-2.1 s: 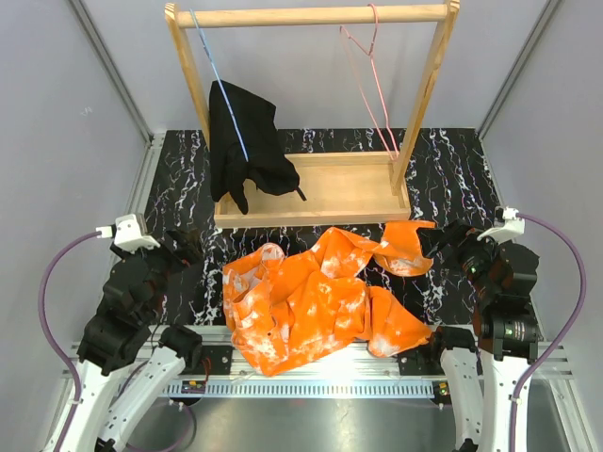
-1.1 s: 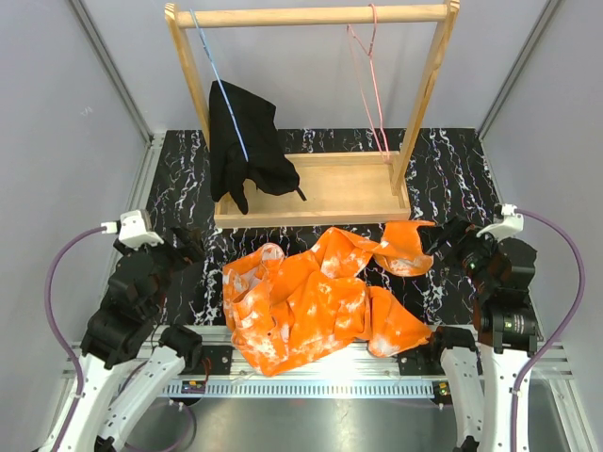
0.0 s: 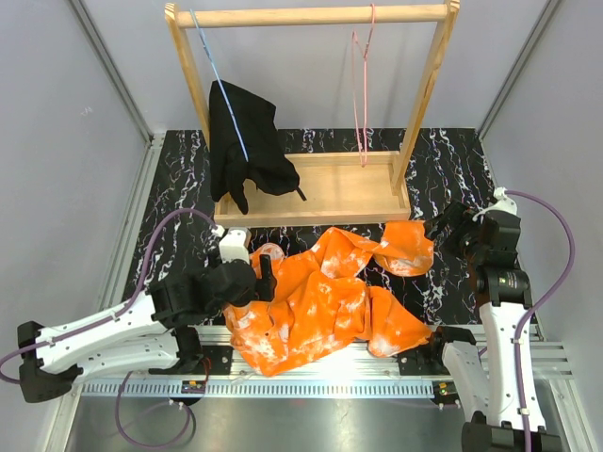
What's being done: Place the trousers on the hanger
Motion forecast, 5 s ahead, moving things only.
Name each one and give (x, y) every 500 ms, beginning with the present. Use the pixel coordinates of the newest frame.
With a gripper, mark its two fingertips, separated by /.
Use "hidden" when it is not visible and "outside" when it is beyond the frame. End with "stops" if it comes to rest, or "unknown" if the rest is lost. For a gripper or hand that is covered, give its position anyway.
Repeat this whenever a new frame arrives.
orange tie-dye trousers: (316, 299) (316, 299) (309, 298) (291, 290) (289, 290) (287, 290) (293, 289) (303, 287) stops
robot's left gripper: (241, 278)/(275, 280) (249, 281)/(264, 281) (221, 273)/(221, 273) (176, 260)/(177, 259) (170, 259)/(170, 259) (170, 259)/(170, 259) (176, 256)/(176, 255) (186, 249)/(186, 249) (183, 254)/(185, 253) (166, 245)/(199, 224) (189, 239)/(227, 228)
robot's right gripper: (427, 223)/(455, 238) (429, 222)/(457, 238) (428, 223)/(456, 239) (416, 232)/(444, 247) (401, 228)/(429, 239) (413, 235)/(413, 235) (442, 229)/(442, 229) (481, 239)/(481, 239) (455, 214)/(482, 229) (398, 222)/(425, 226) (397, 234)/(423, 236)

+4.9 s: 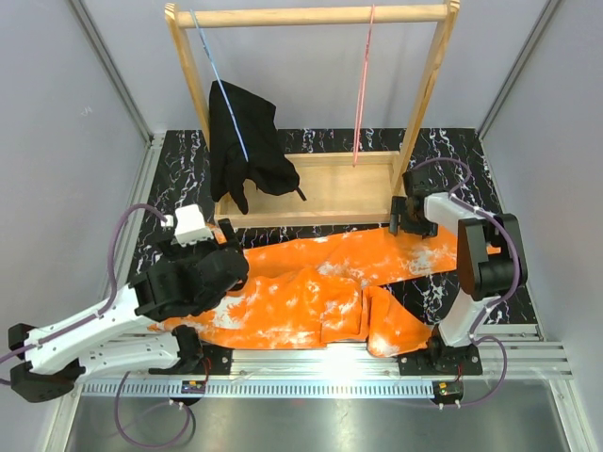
orange tie-dye trousers: (305, 289) (305, 287) (309, 283) (309, 282) (309, 282) (307, 279) (307, 279) (307, 279) (307, 279) (304, 278) (294, 274)
robot's left gripper: (188, 239)/(226, 228) (185, 232)/(221, 219) (184, 240)/(216, 223) (191, 248)/(221, 231) (208, 238)/(209, 238) (186, 237)/(187, 237) (166, 242)/(191, 220) (171, 237)/(197, 219) (185, 247)/(208, 232) (198, 236)/(198, 236) (169, 223)/(169, 223)
robot's right gripper: (397, 234)/(423, 237) (411, 231)/(412, 231) (446, 235)/(446, 235) (447, 235)/(447, 235) (447, 236)/(447, 236) (445, 238)/(445, 238) (444, 239)/(444, 239) (443, 240)/(443, 240) (443, 240)/(443, 240) (441, 241)/(441, 241) (416, 234)/(416, 234)

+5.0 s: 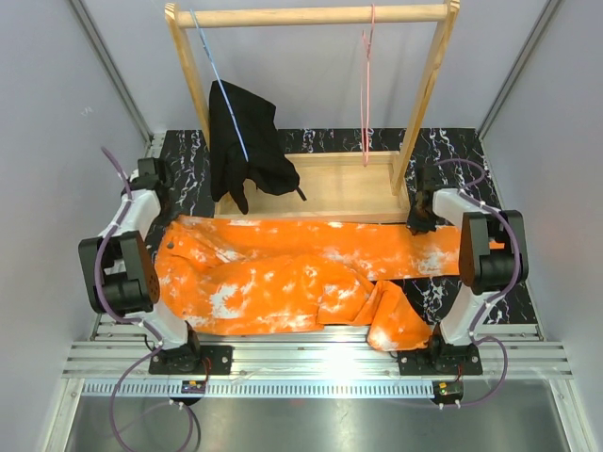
robot's left gripper: (169, 223)/(169, 223) (147, 217)/(148, 216) (130, 220)/(152, 197) (113, 255)/(133, 224) (130, 311)/(135, 279) (139, 322)/(141, 293) (140, 315)/(141, 303) (138, 310)/(138, 310) (122, 275)/(122, 275) (121, 260)/(121, 260) (123, 256)/(123, 256)
robot's right gripper: (416, 234)/(416, 234) (395, 227)/(395, 227) (406, 218)/(418, 221) (369, 255)/(372, 255) (360, 259)/(363, 260) (360, 260)/(364, 260) (363, 257)/(367, 257) (368, 255)/(372, 256) (373, 271)/(381, 271) (370, 297)/(390, 300) (362, 308)/(383, 313)

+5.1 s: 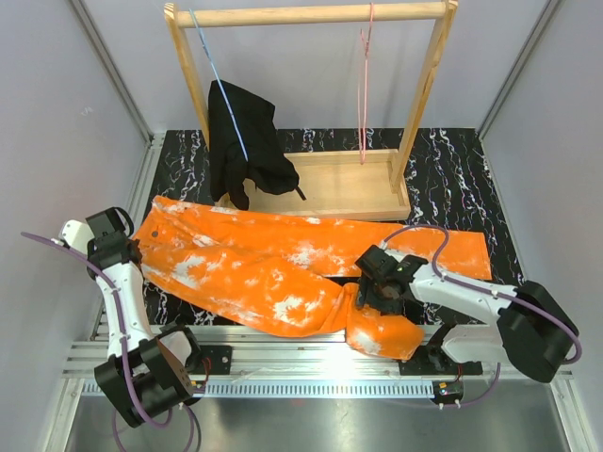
orange tie-dye trousers: (288, 269) (288, 267) (285, 252) stops
robot's left gripper: (123, 256)/(123, 255) (119, 255)/(120, 255) (111, 242)/(111, 242) (109, 239)/(109, 238) (109, 238)/(109, 238) (110, 239)/(110, 239) (110, 239)/(110, 239) (110, 240)/(110, 240) (103, 244)/(103, 243) (96, 232)/(96, 232) (98, 233)/(98, 233)
robot's right gripper: (359, 307)/(381, 312) (365, 300)/(370, 302) (373, 261)/(378, 262) (363, 253)/(391, 254) (384, 277)/(414, 286) (387, 277)/(415, 291) (386, 274)/(406, 285) (403, 277)/(403, 277) (438, 246)/(438, 246) (488, 236)/(488, 236) (490, 242)/(490, 242)

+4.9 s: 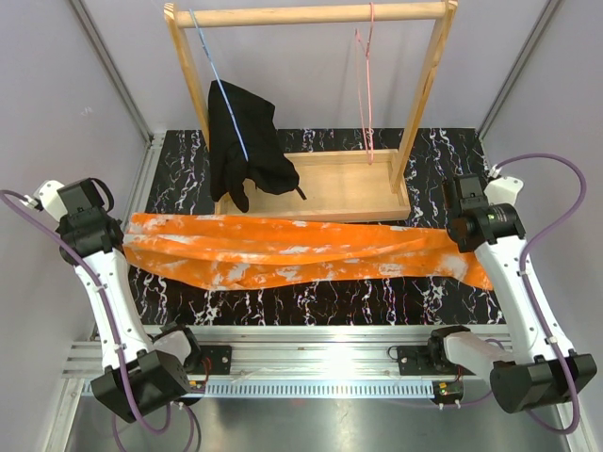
robot's left gripper: (98, 234)/(98, 233) (115, 229)/(115, 228) (124, 223)/(124, 222) (138, 210)/(138, 210) (144, 206)/(145, 206) (128, 200)/(154, 178) (187, 188)/(221, 179) (211, 224)/(246, 224) (197, 221)/(234, 224) stops
robot's right gripper: (490, 242)/(490, 242) (477, 241)/(477, 241) (474, 246)/(474, 246) (472, 244)/(472, 244) (470, 235)/(470, 235) (466, 230)/(494, 234) (450, 207)/(482, 220) (345, 247)/(369, 245) (323, 266)/(346, 263) (322, 260)/(343, 258) (332, 259)/(339, 258)

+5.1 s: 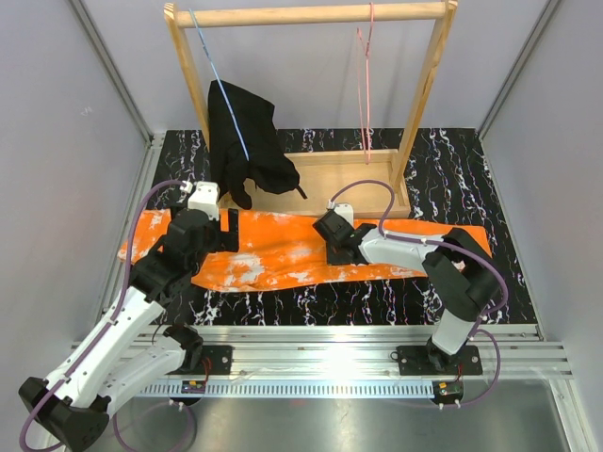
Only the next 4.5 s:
robot's left gripper: (199, 223)/(235, 227) (199, 224)/(235, 227) (199, 224)/(235, 228) (193, 227)/(229, 229) (171, 233)/(206, 224) (135, 261)/(158, 234) (132, 275)/(149, 246) (142, 280)/(156, 253) (149, 262)/(151, 259) (141, 237)/(142, 234)
robot's right gripper: (335, 259)/(336, 259) (340, 258)/(340, 258) (345, 269)/(345, 269) (344, 279)/(344, 279) (345, 275)/(369, 272) (354, 264)/(383, 263) (357, 266)/(387, 265) (362, 267)/(392, 266) (363, 267)/(394, 267) (365, 270)/(377, 269)

